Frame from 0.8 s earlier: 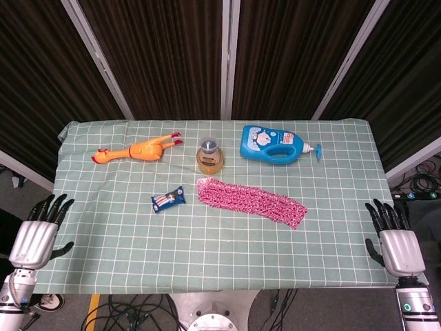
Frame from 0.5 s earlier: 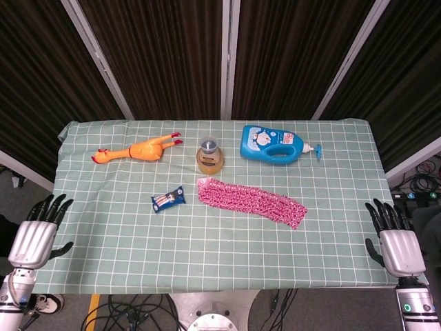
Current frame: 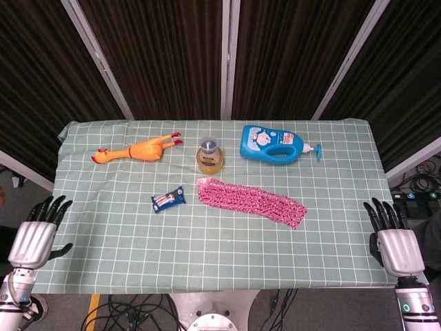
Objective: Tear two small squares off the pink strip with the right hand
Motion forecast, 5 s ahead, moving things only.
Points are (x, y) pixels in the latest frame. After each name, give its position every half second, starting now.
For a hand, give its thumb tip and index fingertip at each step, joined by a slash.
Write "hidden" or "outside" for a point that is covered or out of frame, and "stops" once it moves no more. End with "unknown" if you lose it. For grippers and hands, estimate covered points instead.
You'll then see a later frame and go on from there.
pink patterned card: (295, 214) (295, 214) (295, 214) (295, 214) (295, 214) (294, 215) (294, 219) (290, 230) (282, 241) (277, 248) (278, 250)
left robot hand: (72, 244)/(72, 201) (71, 244)/(71, 201) (70, 244)/(70, 201) (68, 244)/(68, 200) (67, 242)/(65, 198) (66, 240)/(65, 197) (67, 239)/(65, 196) (65, 238)/(63, 194) (63, 237)/(58, 193) stops
right robot hand: (373, 234)/(365, 203) (370, 236)/(356, 209) (357, 236)/(339, 213) (334, 233)/(318, 211) (322, 229)/(308, 209) (312, 226)/(300, 210) (308, 230)/(295, 216) (304, 241)/(290, 228) (298, 250)/(283, 239) (297, 248)/(281, 236) (301, 234)/(286, 220)

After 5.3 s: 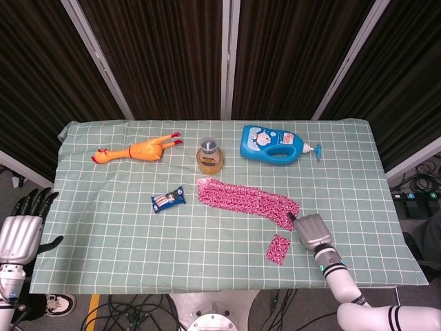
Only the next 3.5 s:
pink patterned card: (289, 216) (289, 216) (289, 216) (293, 218) (306, 223) (316, 229) stops
right robot hand: (302, 227)/(289, 214) (303, 226)/(290, 213) (305, 226)/(291, 213) (307, 227)/(294, 214) (319, 232)/(307, 219) (342, 241)/(330, 226) (337, 226)/(320, 203) (365, 215)/(368, 176)

